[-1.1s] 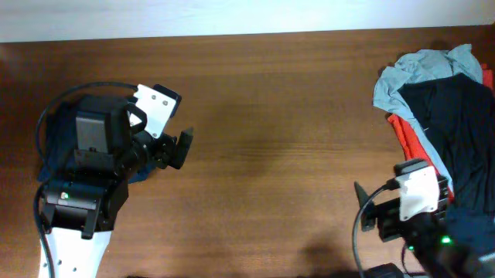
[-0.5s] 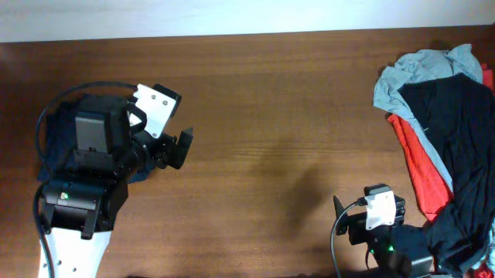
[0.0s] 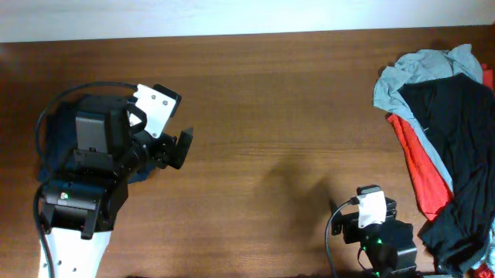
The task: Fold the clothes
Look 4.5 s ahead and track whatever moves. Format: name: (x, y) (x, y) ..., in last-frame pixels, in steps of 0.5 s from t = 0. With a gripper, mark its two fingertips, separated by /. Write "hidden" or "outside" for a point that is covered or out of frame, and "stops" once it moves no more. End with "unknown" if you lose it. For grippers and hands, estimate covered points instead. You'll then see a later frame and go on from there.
robot's left gripper: (147, 109)/(190, 131) (147, 109)/(190, 131) (147, 109)/(190, 131) (109, 109)/(163, 123) (108, 166)/(158, 170) (129, 178)/(173, 182) stops

